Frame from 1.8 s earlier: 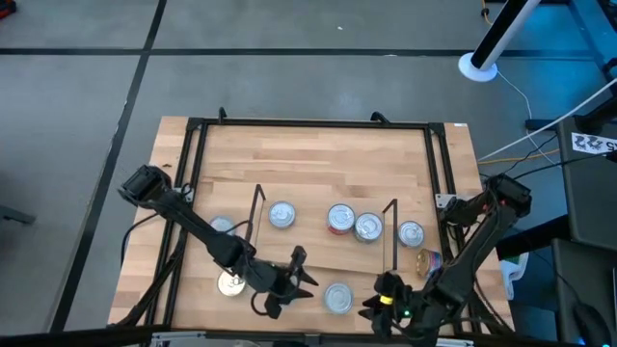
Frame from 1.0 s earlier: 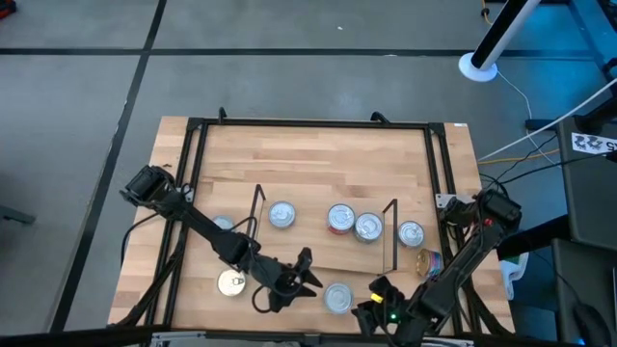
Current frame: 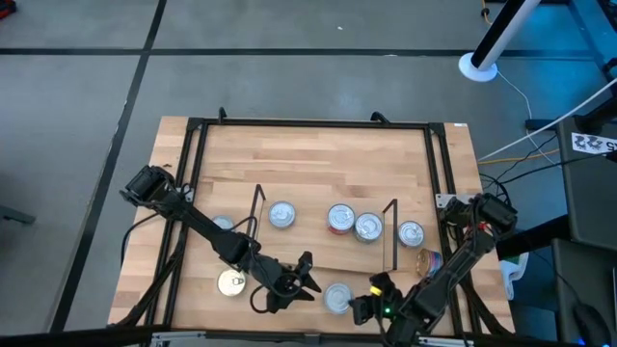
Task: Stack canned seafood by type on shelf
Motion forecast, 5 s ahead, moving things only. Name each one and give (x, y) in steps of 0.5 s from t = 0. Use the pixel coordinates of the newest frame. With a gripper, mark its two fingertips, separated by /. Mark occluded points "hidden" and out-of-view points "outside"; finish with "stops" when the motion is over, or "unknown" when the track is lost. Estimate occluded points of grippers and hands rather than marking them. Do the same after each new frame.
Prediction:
robot's left gripper: (321, 292)/(315, 299) (321, 292)/(315, 299) (321, 292)/(315, 299) (321, 293)/(314, 300) (323, 293)/(317, 301) (312, 296)/(306, 303) (316, 293)/(308, 301) (324, 295)/(313, 302) (330, 295)/(319, 301) (330, 298)/(318, 304) (334, 299)/(323, 306)

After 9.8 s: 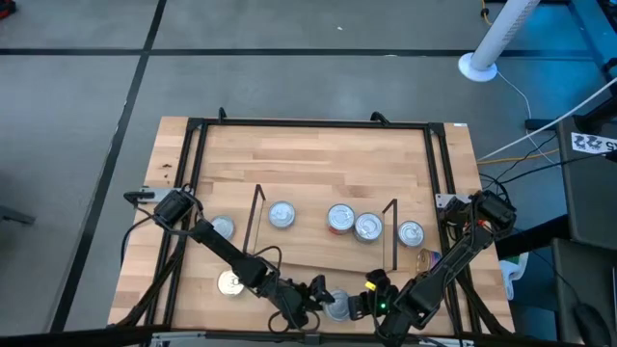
silver can with green label: (337, 306) (338, 306) (339, 307) (340, 307) (340, 307) (340, 309) (338, 296) (335, 278) (322, 249) (309, 228) (302, 218)
robot's left gripper: (336, 301)/(325, 308) (337, 301)/(327, 308) (337, 303)/(327, 308) (340, 301)/(333, 306) (338, 306)/(331, 309) (336, 308)/(330, 310) (334, 307)/(329, 310) (332, 284)/(328, 287) (318, 250)/(315, 254) (306, 229)/(305, 235) (299, 216)/(299, 223)
robot's right gripper: (352, 301)/(353, 301) (353, 301)/(353, 301) (352, 301)/(352, 301) (352, 301)/(352, 301) (352, 301)/(352, 301) (350, 299)/(350, 299) (347, 298)/(348, 298) (345, 290)/(345, 290) (343, 280)/(343, 279) (350, 268)/(350, 268) (355, 261)/(355, 261)

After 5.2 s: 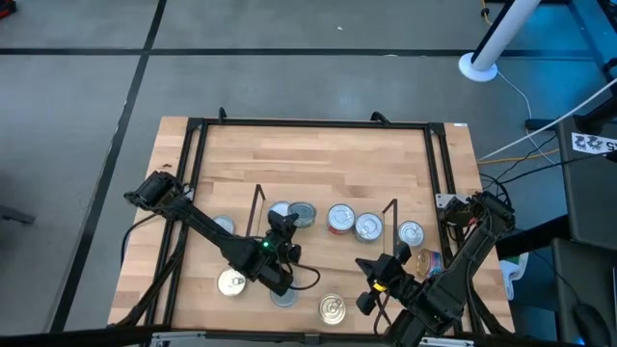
silver can with green label: (301, 215) (302, 219) (297, 220) (290, 217) (286, 211) stops
robot's left gripper: (298, 215)/(299, 222) (298, 218)/(298, 225) (302, 218)/(302, 227) (285, 213)/(285, 222) (284, 211)/(284, 220) (281, 212)/(280, 221) (279, 216)/(279, 224) stops

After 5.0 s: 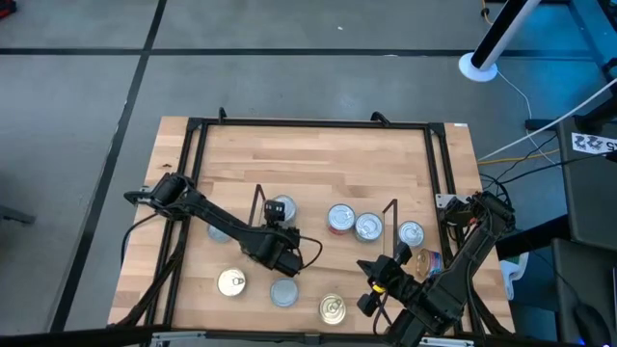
robot's left gripper: (280, 213)/(278, 227) (284, 229)/(282, 243) (290, 254)/(287, 271) (289, 278)/(285, 296) (272, 302)/(266, 320) (277, 303)/(269, 318) (282, 298)/(274, 311) (280, 299)/(274, 309) (279, 299)/(275, 308) (277, 296)/(273, 304) (279, 297)/(277, 301)
robot's right gripper: (358, 262)/(358, 261) (358, 262)/(358, 261) (362, 271)/(362, 270) (351, 302)/(351, 301) (347, 309)/(347, 307) (327, 304)/(326, 289) (329, 310)/(324, 297) (313, 306)/(307, 295) (312, 299)/(305, 290) (306, 298)/(298, 292) (304, 291)/(297, 287)

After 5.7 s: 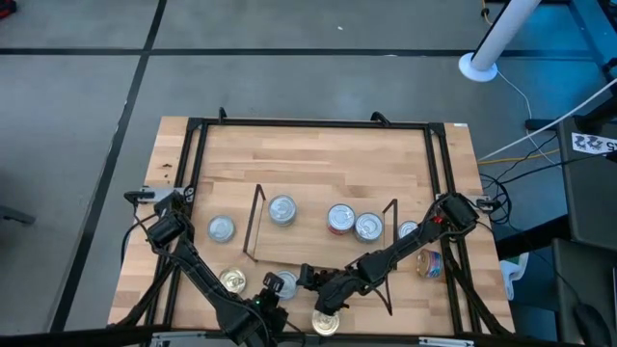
silver can: (283, 285) (285, 286) (286, 285) (286, 285) (287, 286) (288, 285) (289, 287) (291, 293) (292, 298) (294, 301) (295, 304)
robot's left gripper: (278, 298)/(278, 298) (283, 301)/(283, 301) (285, 298)/(285, 298) (285, 298)/(285, 298) (289, 300)/(289, 300) (291, 298)/(291, 298) (292, 297)/(292, 297) (294, 294)/(294, 294) (293, 293)/(293, 293) (290, 313)/(291, 314) (288, 311)/(287, 321)

